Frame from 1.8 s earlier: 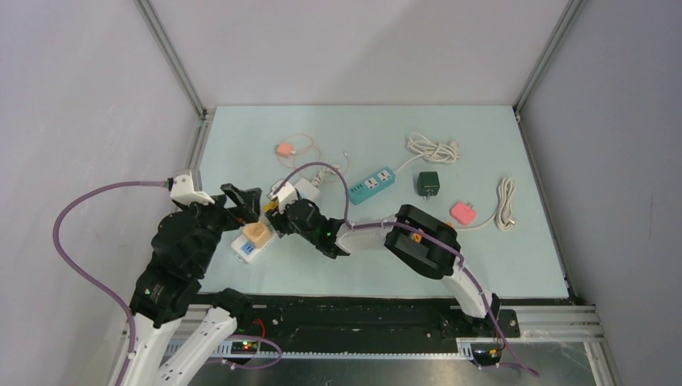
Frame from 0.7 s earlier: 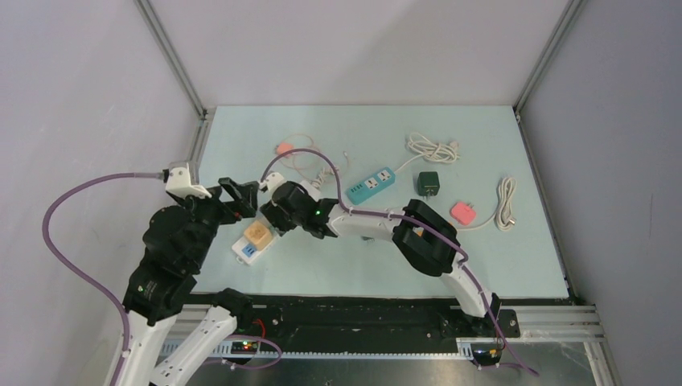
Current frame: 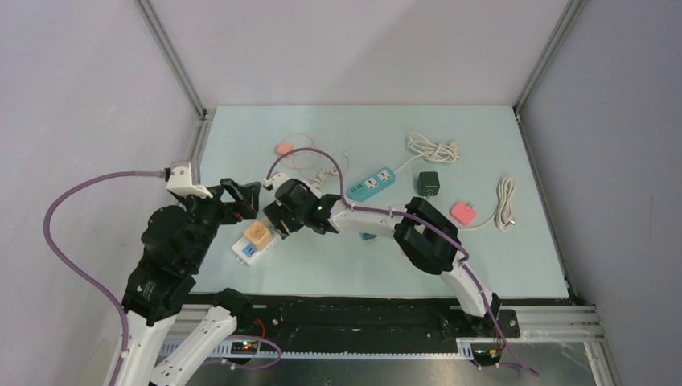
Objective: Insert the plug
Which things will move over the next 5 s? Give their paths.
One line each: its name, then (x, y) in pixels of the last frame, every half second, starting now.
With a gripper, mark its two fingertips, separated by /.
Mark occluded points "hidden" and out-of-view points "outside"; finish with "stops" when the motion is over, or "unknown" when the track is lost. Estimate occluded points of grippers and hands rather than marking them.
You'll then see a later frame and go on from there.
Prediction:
robot's left gripper: (225, 184)/(259, 181) (226, 185)/(260, 182) (230, 187)/(264, 184) (232, 188)/(265, 186) (231, 189)/(264, 186) (230, 190)/(263, 188) (252, 204)/(281, 202) (273, 194)/(303, 190) (289, 168)/(316, 162) (295, 183)/(318, 178) (311, 193)/(332, 192)
robot's right gripper: (277, 229)/(294, 215) (273, 224)/(292, 208) (271, 216)/(285, 204) (271, 218)/(285, 206) (276, 224)/(294, 210) (288, 224)/(307, 212) (341, 229)/(360, 224) (387, 228)/(407, 229) (408, 224)/(428, 228) stops

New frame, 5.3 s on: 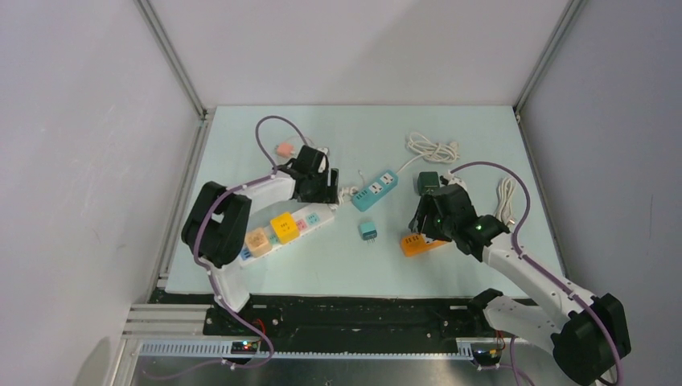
pink plug adapter: hidden hidden (461, 215) (461, 213) (461, 214) (460, 214) (456, 208) (443, 197) (421, 190) (406, 187) (401, 187)
robot's left gripper: (317, 201)/(338, 201) (311, 178)/(333, 178) (267, 162)/(297, 155) (261, 163)/(291, 154) (262, 163)/(292, 154) (264, 164)/(294, 155) (267, 164)/(297, 156) (312, 169)/(339, 168) (379, 179)/(399, 191) (395, 182)/(414, 194) (399, 182)/(411, 187)
robot's right gripper: (411, 224)/(429, 229) (434, 218)/(449, 225) (448, 199)/(472, 217) (452, 197)/(474, 214) (454, 200)/(476, 216) (452, 206)/(475, 221) (450, 205)/(467, 216) (441, 180)/(455, 196) (414, 175)/(418, 194) (401, 178)/(402, 198) (399, 176)/(399, 197)

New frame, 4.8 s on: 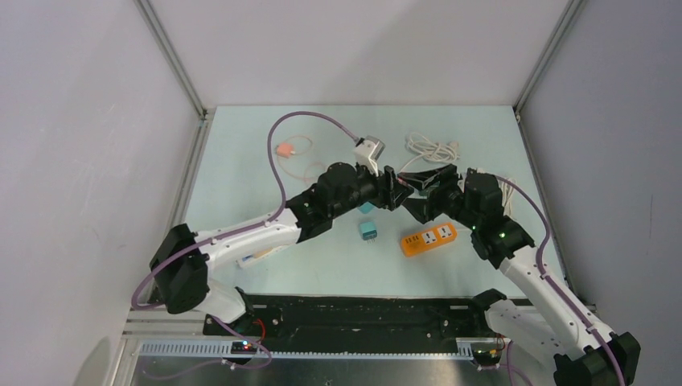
pink plug adapter: (402, 187) (400, 189) (390, 187) hidden hidden (313, 203) (308, 205) (307, 207) stops
robot's left gripper: (396, 180)/(412, 188) (394, 184)/(407, 189) (389, 190)/(393, 192) (348, 193)/(351, 197) (324, 186)/(326, 190) (315, 203)/(316, 207) (309, 209)/(310, 213) (307, 209)/(309, 212) (309, 211)/(310, 214) stops
robot's right gripper: (399, 176)/(399, 197) (398, 177)/(398, 198) (404, 171)/(405, 200) (427, 184)/(436, 210) (433, 198)/(444, 223) stops

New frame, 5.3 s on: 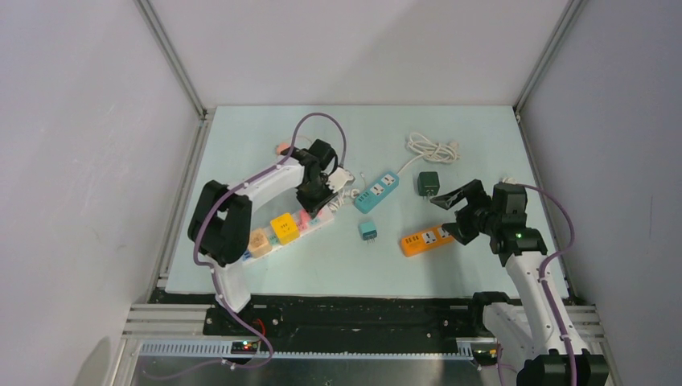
orange power strip: (428, 239) (428, 239) (428, 239) (428, 239) (428, 239) (428, 239) (428, 239) (428, 239) (427, 238) (424, 237) (416, 231)
robot's left gripper: (312, 215)/(314, 218) (307, 211)/(323, 229) (303, 207)/(320, 226) (301, 199)/(318, 219) (305, 208)/(309, 213) (307, 212)/(309, 214) (295, 200)/(314, 221) (281, 165)/(308, 185) (246, 183)/(278, 177) (257, 182)/(288, 175) (261, 181)/(292, 175)
robot's right gripper: (433, 200)/(443, 224) (431, 200)/(442, 224) (431, 200)/(442, 224) (431, 200)/(442, 224) (431, 200)/(442, 224) (431, 200)/(441, 224) (432, 203)/(444, 228) (434, 213)/(449, 235) (427, 231)/(447, 251) (421, 227)/(434, 238) (407, 220)/(431, 238)

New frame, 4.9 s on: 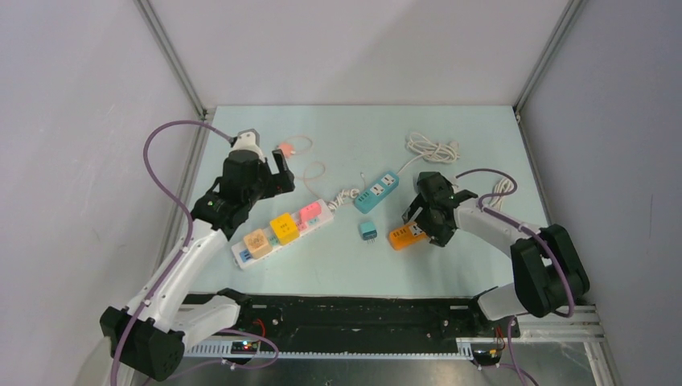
dark green cube adapter: (428, 183) (427, 183) (426, 183) (425, 183) (406, 162) (381, 166) (364, 173) (361, 172) (363, 174) (366, 184) (364, 179)
robot's left gripper: (260, 182)/(291, 175) (271, 182)/(300, 178) (276, 182)/(305, 180) (276, 182)/(305, 181) (291, 183)/(318, 189) (316, 177)/(340, 184) (340, 176)/(352, 189) (352, 179)/(358, 187) (352, 179)/(356, 184) (356, 188)/(361, 196) (351, 180)/(362, 185)
robot's right gripper: (407, 221)/(430, 239) (421, 184)/(445, 199) (416, 180)/(443, 185) (419, 184)/(436, 186) (403, 166)/(421, 168) (376, 171)/(387, 169) (361, 178)/(367, 174) (359, 179)/(363, 174) (358, 178)/(363, 173) (356, 172)/(362, 171) (355, 165)/(362, 170)

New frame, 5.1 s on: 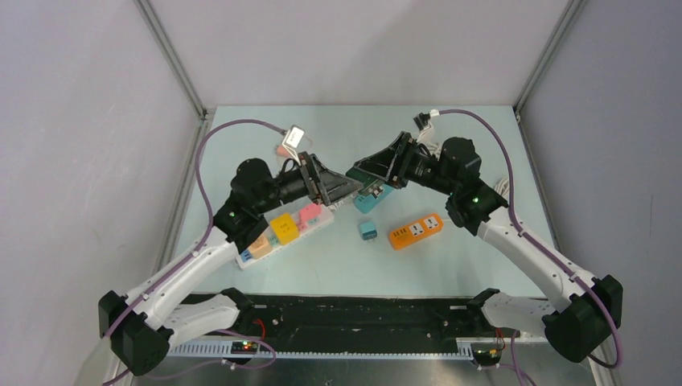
dark green cube adapter: (363, 178) (363, 174) (361, 171) (357, 171) (356, 174) (355, 184) (352, 207) (350, 223) (350, 226) (353, 227) (356, 225)
robot's left gripper: (351, 179)/(362, 184) (358, 176)/(364, 173) (358, 173)/(363, 169) (368, 183)/(369, 177) (366, 185)/(365, 179) (361, 188)/(366, 194) (353, 213)/(358, 229) (351, 225)/(353, 244) (352, 227)/(353, 247) (352, 231)/(353, 251) (339, 207)/(351, 236)
robot's right gripper: (355, 165)/(362, 170) (353, 156)/(360, 165) (353, 153)/(359, 162) (351, 153)/(355, 162) (350, 154)/(356, 167) (365, 165)/(375, 167) (361, 206)/(372, 189) (348, 225)/(358, 205) (346, 232)/(351, 216) (346, 237)/(348, 222) (357, 223)/(366, 208)

